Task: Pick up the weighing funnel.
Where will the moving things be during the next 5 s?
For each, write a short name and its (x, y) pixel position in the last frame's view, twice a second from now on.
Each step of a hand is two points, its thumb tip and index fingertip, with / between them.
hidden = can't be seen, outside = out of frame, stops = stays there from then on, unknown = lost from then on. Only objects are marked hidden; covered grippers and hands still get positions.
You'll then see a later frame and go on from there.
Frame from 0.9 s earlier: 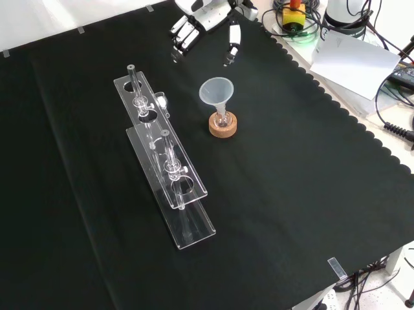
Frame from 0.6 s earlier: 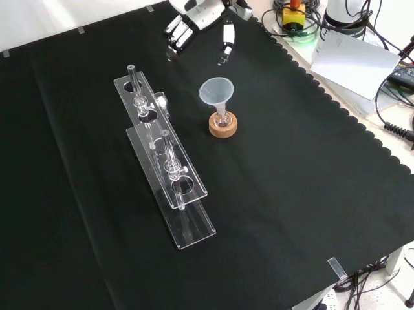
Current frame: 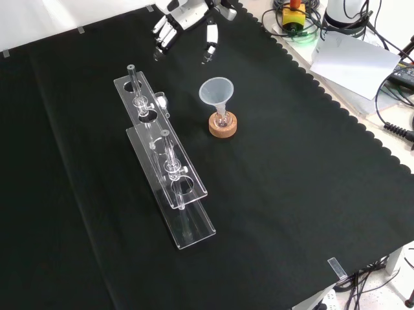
white five-fingered robot hand: (204, 63)/(157, 59) (191, 71)/(146, 69) (180, 83)/(143, 82) (174, 91)/(144, 90) (175, 94)/(148, 93) (175, 96)/(150, 95) (174, 97)/(151, 95) (173, 98)/(151, 96) (173, 98)/(152, 97) stops

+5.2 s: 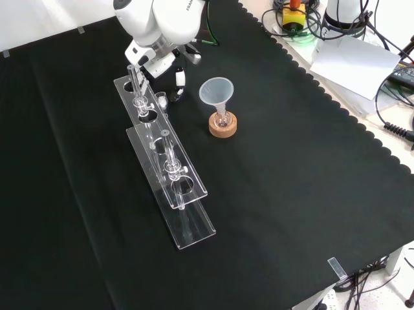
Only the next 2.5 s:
small glass weighing funnel: (162, 103) (162, 103) (162, 102) (162, 99) (160, 90) (159, 78)
white five-fingered robot hand: (171, 101)/(154, 98) (171, 101)/(154, 98) (171, 101)/(154, 98) (170, 96)/(153, 94) (168, 88)/(151, 85) (168, 77)/(150, 73)

